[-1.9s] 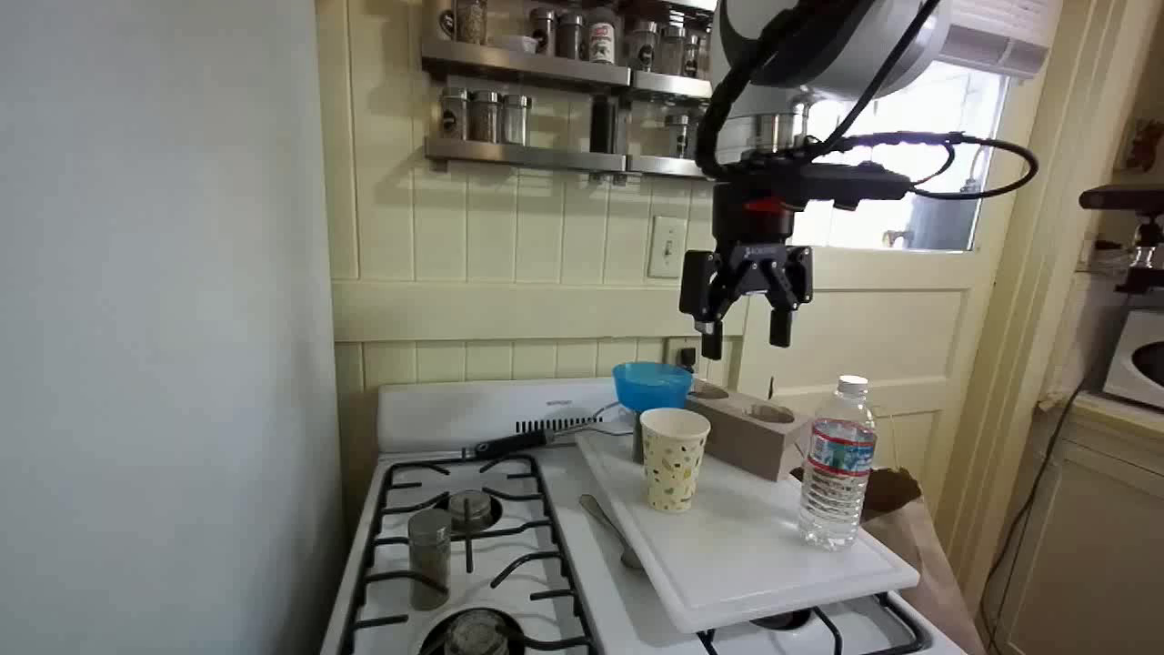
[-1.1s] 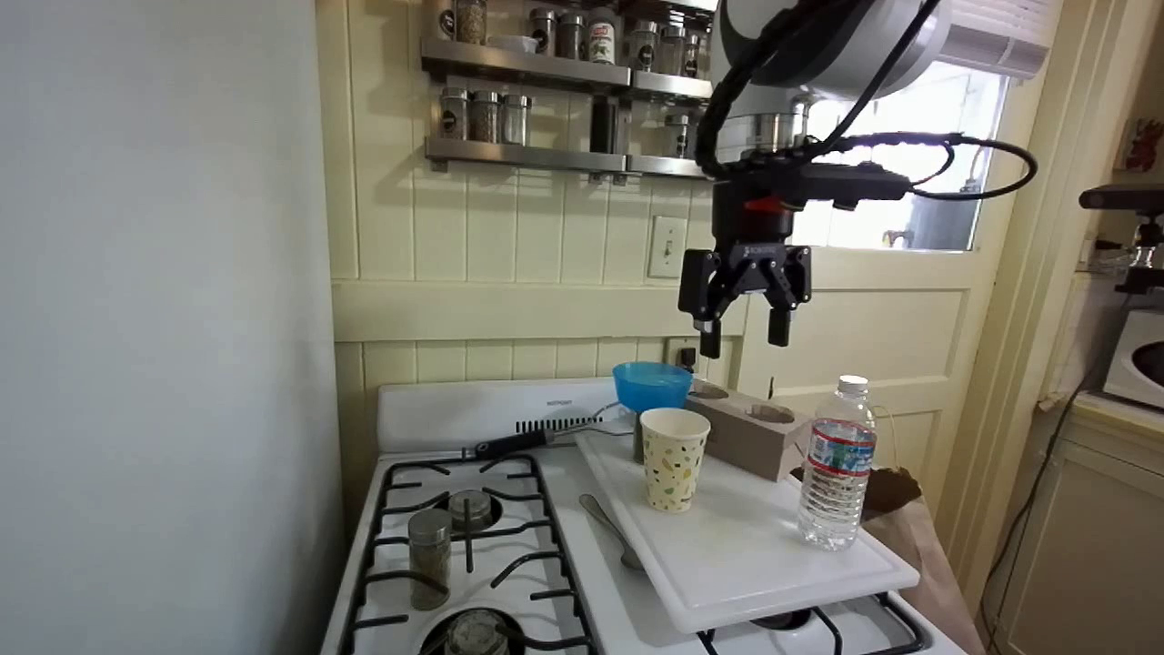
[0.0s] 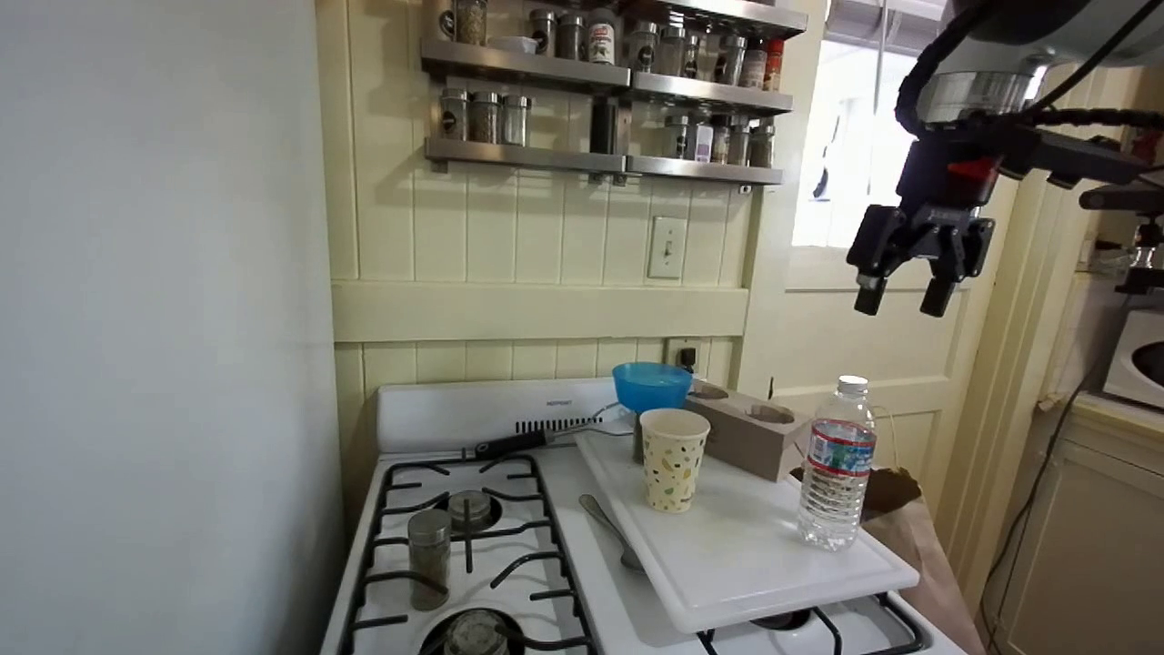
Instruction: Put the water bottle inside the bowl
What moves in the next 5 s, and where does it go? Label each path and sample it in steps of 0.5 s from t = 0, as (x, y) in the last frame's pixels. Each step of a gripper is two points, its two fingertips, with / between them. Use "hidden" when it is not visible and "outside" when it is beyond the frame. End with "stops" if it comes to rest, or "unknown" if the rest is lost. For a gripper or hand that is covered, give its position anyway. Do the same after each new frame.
clear plastic water bottle: (837, 469) (837, 469) (837, 469) (837, 469) (837, 469) (837, 469) (837, 469) (837, 469) (837, 469) (837, 468) (826, 404)
gripper: (928, 315)/(867, 315) (932, 318)/(869, 320) (923, 352)/(861, 355) (886, 359)/(829, 360) (878, 378)/(825, 378) (868, 397)/(832, 397) (870, 398)/(831, 398) (872, 395)/(836, 394) (861, 387)/(840, 386) (860, 385)/(840, 385) (854, 328)/(834, 328)

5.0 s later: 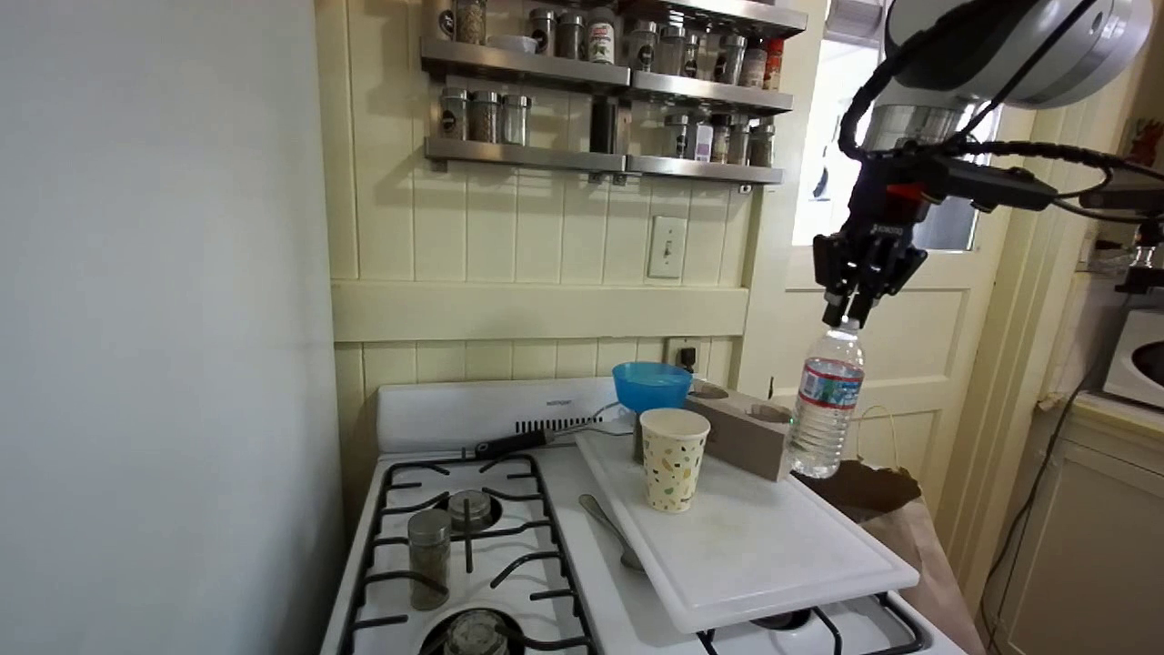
clear plastic water bottle: (826, 404) (822, 327) (787, 280) (749, 239) (717, 246) (685, 254) (676, 256) (676, 256) (669, 273) (662, 291) (657, 306)
gripper: (854, 328)/(834, 328) (851, 245)/(834, 242) (821, 230)/(804, 228) (772, 163)/(756, 162) (760, 178)/(744, 175) (707, 193)/(692, 190) (690, 186)/(674, 183) (695, 189)/(678, 186) (691, 216)/(673, 213) (688, 227)/(670, 224) (672, 242)/(654, 240)

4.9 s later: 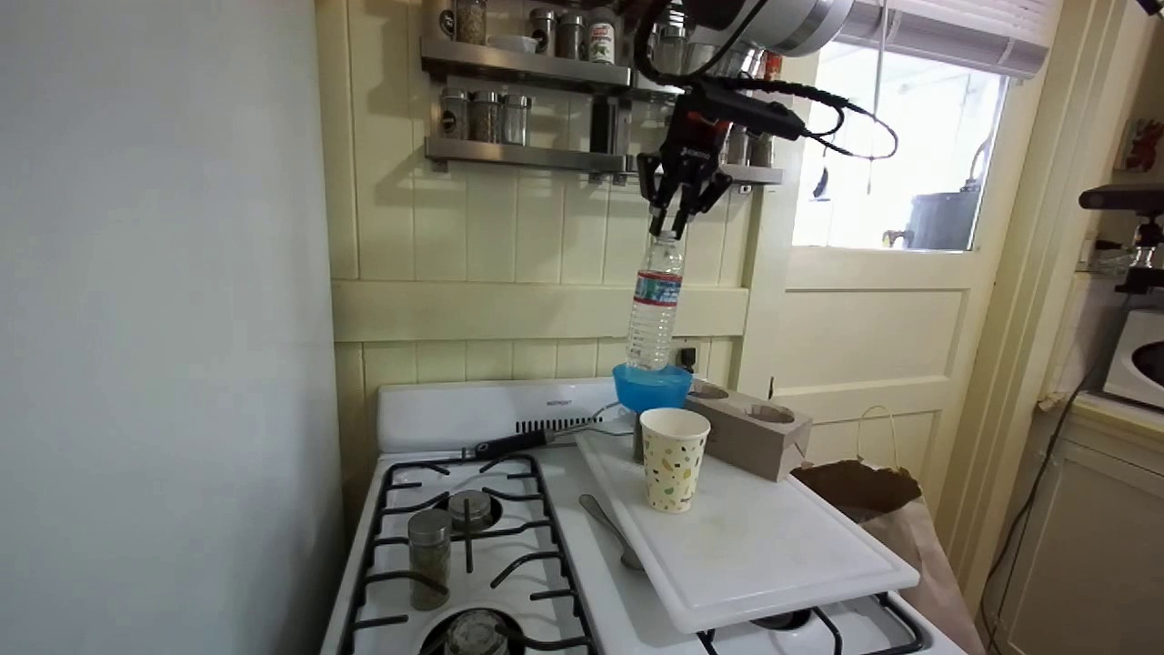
clear plastic water bottle: (657, 304) (657, 312) (657, 321) (659, 326) (661, 329) (659, 332) stops
gripper: (676, 238)/(658, 235) (671, 248)/(653, 245) (674, 255)/(655, 252) (679, 257)/(661, 255) (679, 262)/(660, 260) (676, 265)/(657, 263) stops

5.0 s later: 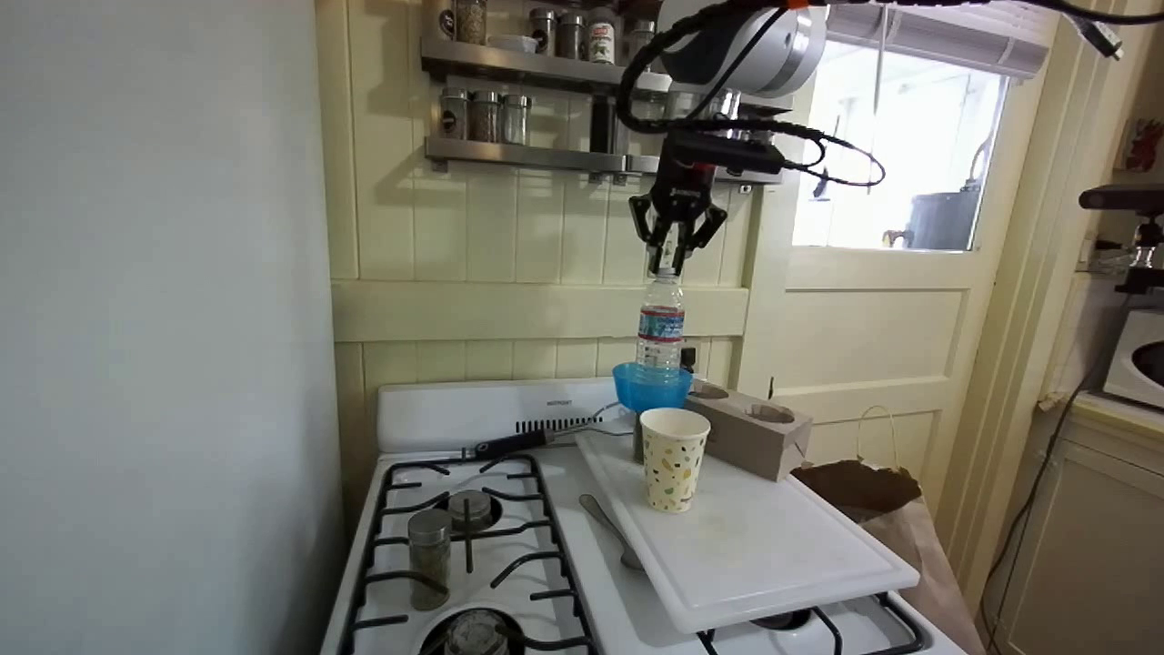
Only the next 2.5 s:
gripper: (675, 274)/(657, 273) (674, 274)/(655, 273) (673, 275)/(655, 274) (673, 276)/(653, 275) (688, 267)/(636, 262) (703, 241)/(647, 235)

